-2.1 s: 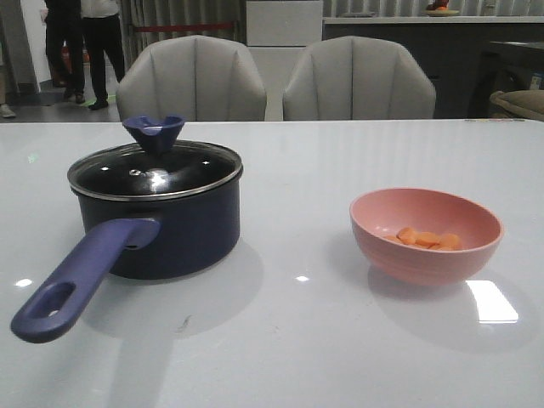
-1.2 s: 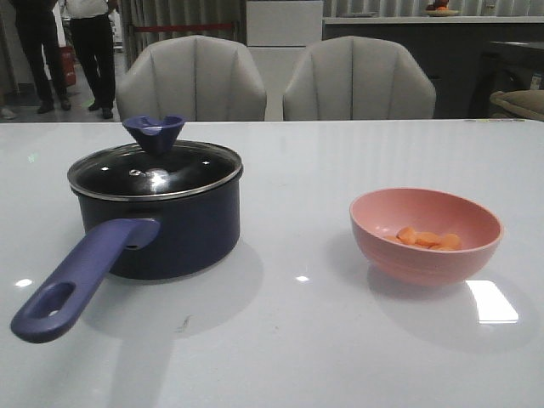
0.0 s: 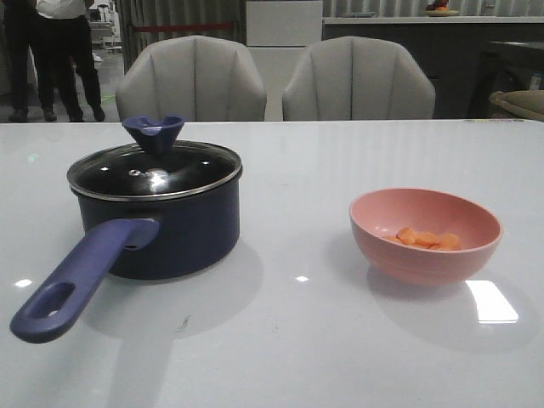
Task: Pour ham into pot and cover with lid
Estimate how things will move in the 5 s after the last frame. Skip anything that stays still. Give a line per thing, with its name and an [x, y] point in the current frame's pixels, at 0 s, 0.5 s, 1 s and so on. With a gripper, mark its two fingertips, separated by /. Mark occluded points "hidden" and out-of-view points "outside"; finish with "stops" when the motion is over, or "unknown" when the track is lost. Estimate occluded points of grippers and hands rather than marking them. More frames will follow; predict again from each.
glass lid with blue knob: [155, 164] [155, 164] [155, 164] [155, 164] [155, 164] [155, 164] [155, 164] [155, 164] [155, 164] [145, 151] [131, 130]
left gripper: outside outside outside outside outside [44, 79]/[121, 72] [88, 102]/[163, 101] [115, 119]/[189, 121] [117, 129]/[193, 129] [111, 121]/[186, 123] [99, 102]/[173, 108]

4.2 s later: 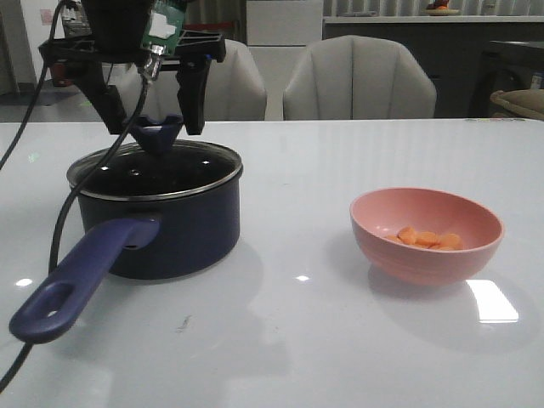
glass lid with blue knob: [155, 164] [140, 143] [125, 122] [109, 101] [0, 94] [0, 213] [0, 251] stops
left gripper: [118, 133]/[195, 133] [106, 114]/[181, 118] [94, 95]/[168, 102] [82, 76]/[155, 88] outside outside outside outside outside outside outside

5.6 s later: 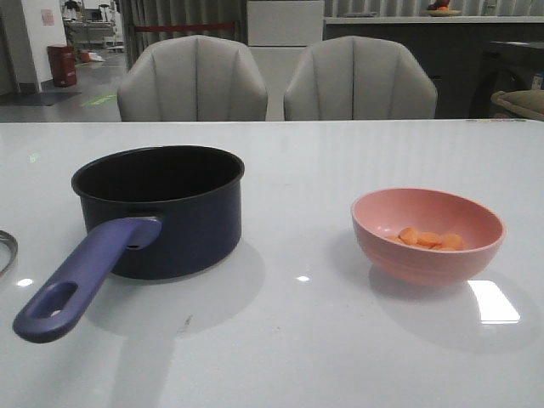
pink bowl: [427, 235] [427, 235] [427, 235] [427, 235] [422, 227] [402, 169] [310, 128] [203, 94] [146, 73] [140, 98] [151, 80]
orange ham slices: [424, 242] [424, 242] [424, 242] [424, 242] [421, 233] [401, 177] [309, 146] [202, 124] [149, 115] [146, 151] [162, 155]
right gripper: outside outside outside [495, 192]/[542, 197] [468, 220]/[496, 224] [441, 165]/[467, 167] [339, 114]/[367, 121] [221, 69]/[251, 81] [157, 58]/[186, 57] [158, 118]/[155, 57] [173, 123]/[161, 63]

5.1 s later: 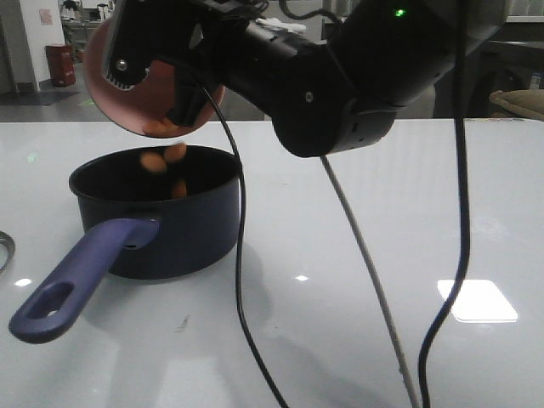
pink bowl: [154, 75] [146, 80] [180, 89] [291, 92] [394, 167] [413, 218] [414, 228] stops
right gripper: [176, 121]/[164, 65] [157, 104]/[171, 67] [194, 81]/[227, 77] [331, 82]/[359, 80] [431, 157]/[459, 158] [445, 210]/[472, 209] [445, 163]/[489, 161] [473, 66]/[518, 76] outside outside outside

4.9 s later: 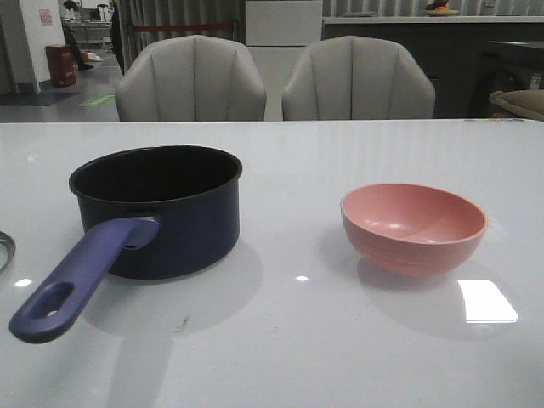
glass lid with blue knob: [0, 251] [0, 251] [0, 251] [0, 251] [0, 251] [0, 251] [0, 251] [0, 249] [0, 241] [0, 190] [65, 146]

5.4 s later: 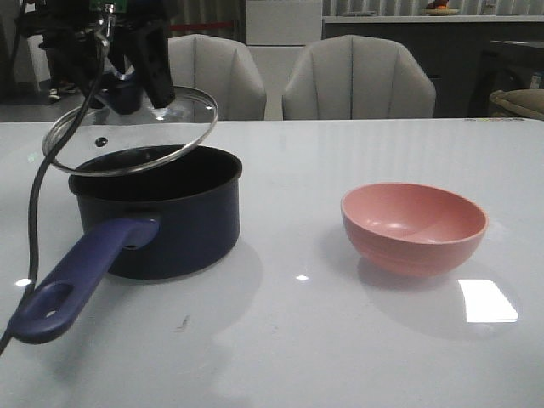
glass lid with blue knob: [129, 126] [137, 140] [145, 154] [151, 165] stops
left gripper: [98, 105]/[162, 105] [109, 119]/[172, 119] [120, 132]/[182, 133] [129, 135]/[192, 136] [120, 92]/[188, 95] [80, 45]/[149, 51] outside outside outside outside outside

